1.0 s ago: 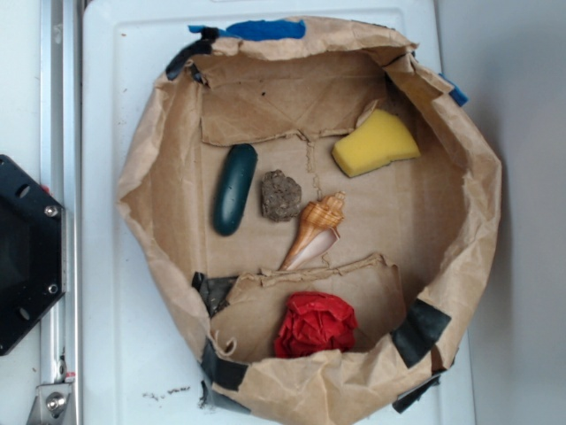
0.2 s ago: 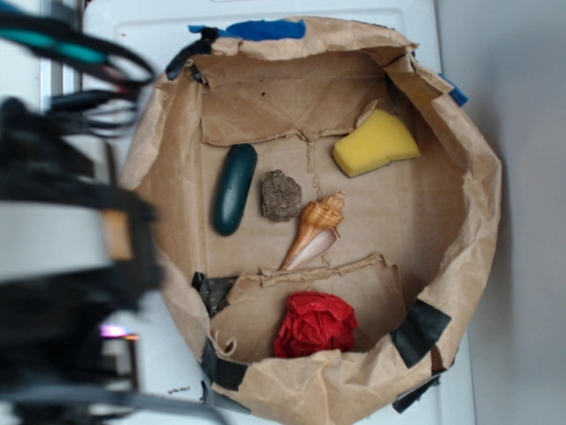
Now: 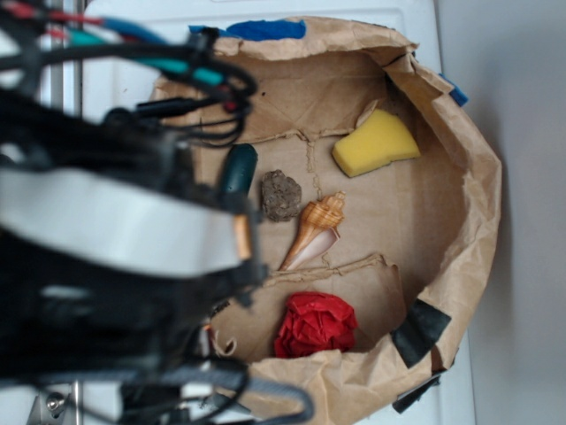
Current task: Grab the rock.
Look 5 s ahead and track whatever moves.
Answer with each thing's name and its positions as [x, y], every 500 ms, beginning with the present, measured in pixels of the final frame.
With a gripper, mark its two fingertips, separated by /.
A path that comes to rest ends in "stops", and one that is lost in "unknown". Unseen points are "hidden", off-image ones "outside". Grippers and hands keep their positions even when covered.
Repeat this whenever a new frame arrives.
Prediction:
dark green toy cucumber: [234, 189] hidden hidden [234, 189] [234, 189] [232, 192] [225, 199] [225, 204] [233, 209] [226, 206] [223, 205]
crumpled red paper: [316, 327] [316, 327] [316, 327] [316, 327] [316, 327] [315, 322] [315, 325] [315, 325] [323, 298] stops
black robot gripper: [111, 235]/[115, 305] [194, 190]/[246, 226] [205, 174]/[269, 203] [280, 164]/[334, 187] [287, 151]/[329, 170] [270, 172]/[311, 190] [250, 176]/[292, 194] [256, 184]/[295, 202] [270, 189]/[305, 205] [257, 175]/[295, 192] [249, 166]/[289, 184]

